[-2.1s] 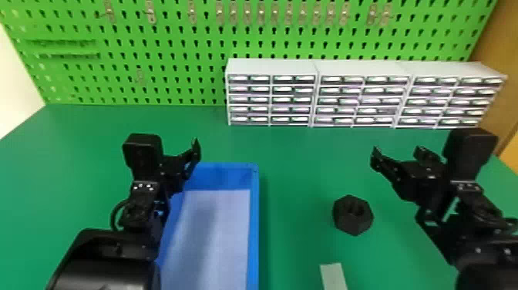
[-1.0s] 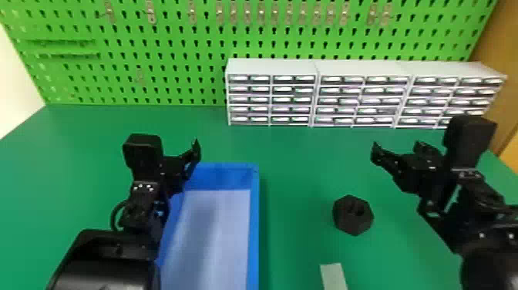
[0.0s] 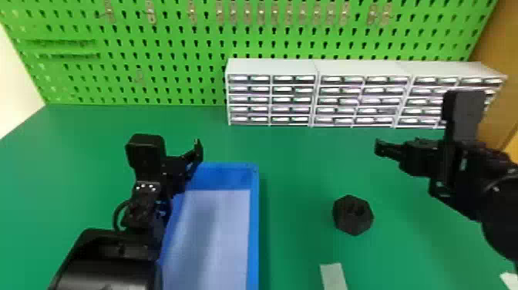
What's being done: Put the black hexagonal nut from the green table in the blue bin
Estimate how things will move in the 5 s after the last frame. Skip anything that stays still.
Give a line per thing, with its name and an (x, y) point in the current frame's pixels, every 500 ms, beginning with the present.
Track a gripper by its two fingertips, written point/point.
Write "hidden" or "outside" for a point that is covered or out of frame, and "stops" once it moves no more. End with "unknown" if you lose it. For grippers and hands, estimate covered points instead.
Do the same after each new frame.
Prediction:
robot's right gripper: (377, 141)/(413, 140) (367, 158)/(400, 156) (360, 175)/(391, 173) (357, 185)/(388, 182) (353, 196)/(382, 192) (350, 206)/(378, 201) (352, 205)/(381, 200) (352, 206)/(381, 201) (352, 207)/(380, 202) (352, 206)/(380, 201) (356, 210)/(370, 208)

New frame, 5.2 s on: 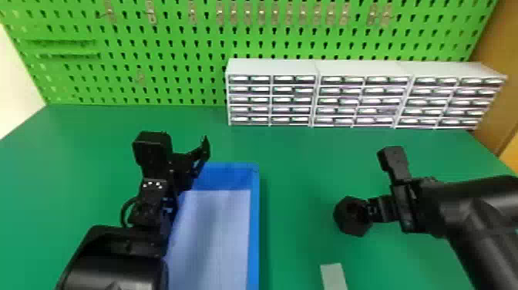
black hexagonal nut: (354, 216) (354, 209) (355, 202) (359, 168) (363, 141) (374, 128) (385, 116) (375, 125) (358, 131) (340, 136) (322, 140)
robot's right gripper: (359, 212)/(366, 210) (358, 213)/(365, 212) (360, 196)/(367, 195) (364, 163)/(372, 162) (370, 133)/(378, 132) (385, 114)/(394, 114) (395, 108)/(404, 108) (388, 116)/(398, 116) (369, 122)/(378, 123) (345, 125)/(354, 124) (325, 130)/(334, 129)

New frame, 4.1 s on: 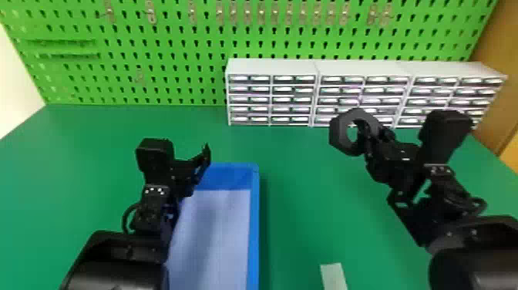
black hexagonal nut: (355, 132) (336, 136) (318, 141) (299, 150) (277, 167) (255, 183) (243, 191) (230, 200) (218, 208) (212, 210) (204, 219)
robot's left gripper: (173, 141)/(207, 145) (172, 141)/(207, 145) (172, 139)/(207, 143) (174, 138)/(208, 143) (175, 139)/(209, 143) (175, 138)/(209, 142) (171, 137)/(206, 141) (167, 137)/(202, 141) (152, 134)/(188, 136) (144, 130)/(181, 132) (145, 128)/(182, 131)
robot's right gripper: (364, 124)/(373, 124) (340, 125)/(348, 125) (323, 130)/(331, 129) (305, 140)/(313, 138) (280, 159)/(287, 157) (259, 173)/(267, 171) (237, 183)/(244, 179) (223, 195)/(230, 191) (221, 197)/(228, 193) (216, 199)/(222, 195) (199, 202)/(206, 197)

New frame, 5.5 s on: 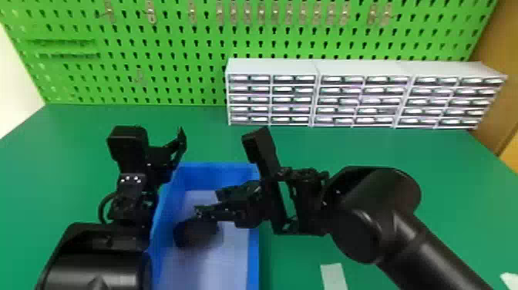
black hexagonal nut: (196, 232) (195, 219) (193, 207) stops
robot's left gripper: (145, 127)/(182, 130) (146, 128)/(182, 131) (147, 130)/(184, 132) (148, 130)/(184, 133) (150, 131)/(187, 134) (152, 131)/(188, 134) (151, 134)/(187, 137) (151, 139)/(188, 142) (146, 145)/(184, 148) (152, 153)/(189, 156) (149, 164)/(187, 167)
robot's right gripper: (194, 210)/(213, 195) (206, 204)/(236, 183) (229, 174)/(259, 157) (280, 123)/(313, 111) (327, 93)/(366, 86) (369, 80)/(413, 80) (383, 91)/(431, 92) (381, 118)/(430, 120) (380, 144)/(430, 146) (382, 160)/(433, 162) (384, 176)/(436, 179)

